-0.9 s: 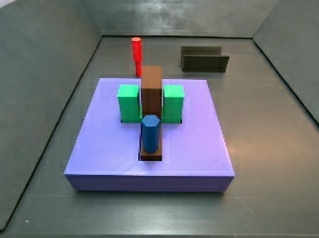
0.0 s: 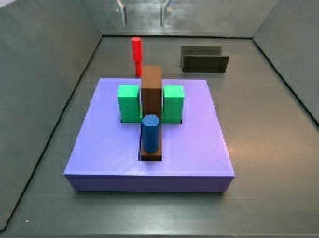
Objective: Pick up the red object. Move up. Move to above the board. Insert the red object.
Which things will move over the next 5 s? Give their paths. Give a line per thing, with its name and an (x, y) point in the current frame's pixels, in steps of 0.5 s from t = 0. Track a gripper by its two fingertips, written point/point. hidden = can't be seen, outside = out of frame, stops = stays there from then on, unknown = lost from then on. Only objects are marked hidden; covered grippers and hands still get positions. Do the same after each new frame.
red peg: (137, 57) (137, 57) (137, 57) (136, 55) (134, 54) (135, 55) (132, 50) (129, 23) hidden hidden hidden
gripper: (161, 24)/(126, 24) (153, 38)/(119, 38) (150, 50)/(118, 49) (141, 50)/(126, 50) (142, 48)/(127, 48) (141, 50)/(126, 49) (138, 47)/(123, 46) (138, 20)/(121, 20) outside outside outside

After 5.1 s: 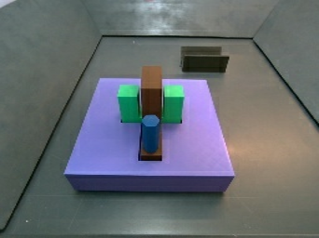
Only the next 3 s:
red peg: hidden hidden (154, 36) (152, 55) (150, 61) (150, 66) (150, 74)
gripper: outside outside (164, 24)/(142, 25) (162, 48)/(141, 48) (160, 52)/(139, 52) (159, 58)/(139, 58) (159, 68)/(139, 68)

